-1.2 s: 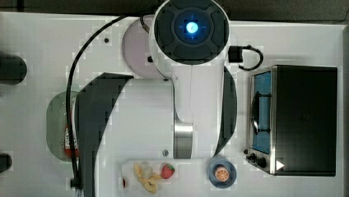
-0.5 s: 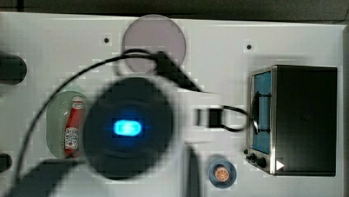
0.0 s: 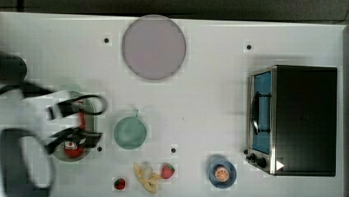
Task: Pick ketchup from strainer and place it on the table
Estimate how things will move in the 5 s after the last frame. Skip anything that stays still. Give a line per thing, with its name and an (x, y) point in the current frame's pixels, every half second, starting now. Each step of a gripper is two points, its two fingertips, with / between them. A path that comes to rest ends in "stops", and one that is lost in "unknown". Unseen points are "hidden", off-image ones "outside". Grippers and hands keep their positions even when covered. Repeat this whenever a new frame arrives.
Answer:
red ketchup bottle: (75, 128) (75, 128) (75, 128) (75, 128) (75, 128) (76, 125) (76, 121) (64, 117) (60, 104) (110, 73) (159, 50)
gripper: (92, 136)/(61, 123) (49, 150)/(17, 145) (73, 151)/(46, 150) (85, 143)/(60, 144) (86, 140)/(63, 140) (89, 139)/(68, 138) (86, 135)/(70, 135) (69, 140)/(51, 136) (56, 125)/(35, 118) (110, 98)/(91, 89) (186, 87)/(168, 77)

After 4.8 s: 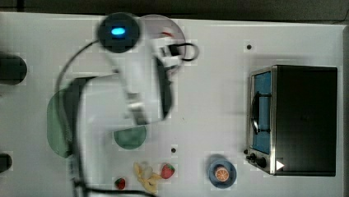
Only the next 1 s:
gripper: (157, 87)/(138, 78) (210, 85)/(193, 75) (199, 112)/(184, 104)

